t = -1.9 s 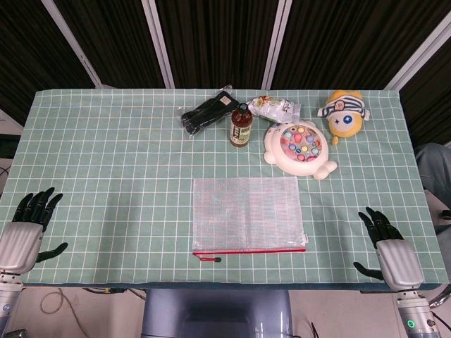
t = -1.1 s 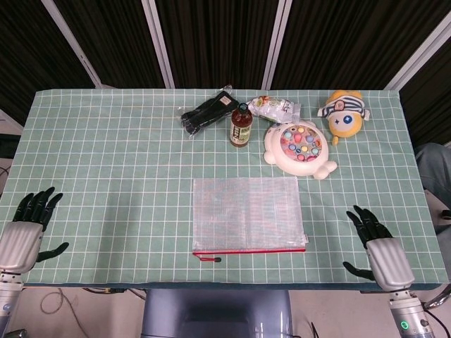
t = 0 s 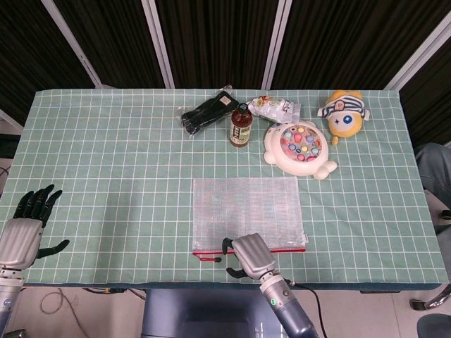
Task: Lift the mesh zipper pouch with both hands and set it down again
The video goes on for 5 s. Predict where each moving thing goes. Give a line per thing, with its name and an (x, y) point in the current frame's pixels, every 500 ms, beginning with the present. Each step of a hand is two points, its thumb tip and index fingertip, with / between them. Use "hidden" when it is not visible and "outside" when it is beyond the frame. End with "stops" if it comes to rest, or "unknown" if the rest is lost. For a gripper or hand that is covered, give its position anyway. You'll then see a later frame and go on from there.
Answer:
mesh pouch with red zipper: (248, 215) (248, 215) (248, 215) (248, 215) (248, 215) (248, 215) (248, 215) (249, 215) (250, 215) (251, 209) (254, 202)
left robot hand: (68, 241)/(62, 191) (68, 240)/(61, 189) (68, 240)/(61, 189) (68, 239)/(61, 189) (68, 239)/(61, 189) (69, 239)/(61, 188) (69, 239)/(61, 188) (70, 239)/(61, 188) (69, 239)/(61, 188) (76, 234)/(68, 183) (88, 222)/(82, 172)
right robot hand: (227, 269)/(225, 253) (218, 267)/(216, 253) (216, 268)/(215, 255) (214, 265)/(214, 256) (212, 265)/(213, 256) (213, 265)/(214, 259) (213, 261)/(214, 256) (214, 256)/(214, 252) (214, 244)/(213, 240) (210, 222)/(208, 218) (212, 199)/(210, 195)

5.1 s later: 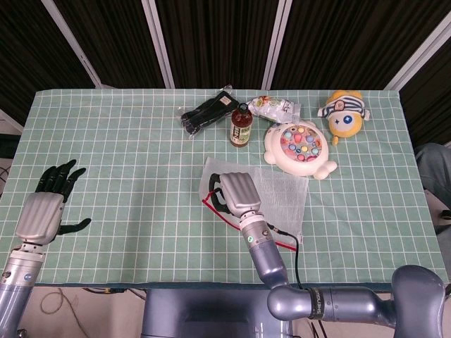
left robot hand: (90, 220)/(85, 169) (112, 200)/(118, 165) (143, 188)/(153, 166) (167, 193)/(178, 175) (180, 197)/(189, 180) (191, 199)/(199, 183) (201, 201)/(207, 185) (206, 200)/(209, 186) (205, 198)/(207, 188) (202, 197)/(205, 190) (201, 193)/(205, 187)

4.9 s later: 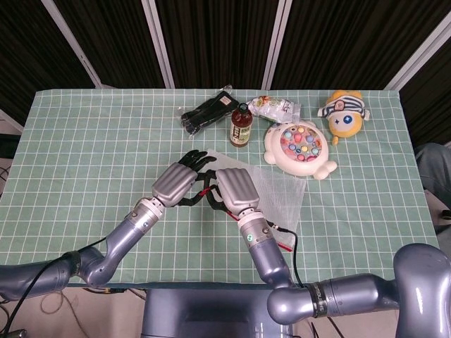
mesh pouch with red zipper: (254, 197) (251, 194) (250, 192) (243, 188) (240, 186) (240, 183) (242, 174) (244, 166) (245, 164) (245, 165) (244, 169)
left robot hand: (200, 195)/(204, 189) (204, 186)/(208, 182) (208, 179)/(211, 175) (204, 172)/(206, 167) (204, 165)/(206, 160) (207, 159)/(209, 155) (201, 156)/(202, 152) (191, 157)/(192, 152) (184, 156)/(185, 152) (180, 157)/(180, 153) (180, 162)/(179, 157)
right robot hand: (209, 192)/(207, 188) (211, 187)/(210, 183) (218, 184)/(217, 180) (228, 182)/(227, 178) (238, 182)/(237, 178) (250, 180)/(250, 175) (271, 172)/(270, 168) (296, 165)/(296, 161) (318, 159)/(318, 155) (333, 157)/(334, 152) (332, 161)/(336, 149)

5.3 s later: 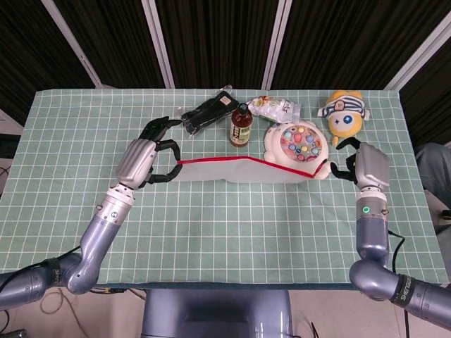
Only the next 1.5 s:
mesh pouch with red zipper: (244, 170) (224, 211) stops
left robot hand: (180, 165)/(178, 159) (174, 179)/(175, 156) (143, 196)/(146, 159) (93, 223)/(94, 178)
right robot hand: (332, 163)/(337, 148) (322, 176)/(337, 162) (329, 193)/(343, 154) (350, 226)/(359, 175)

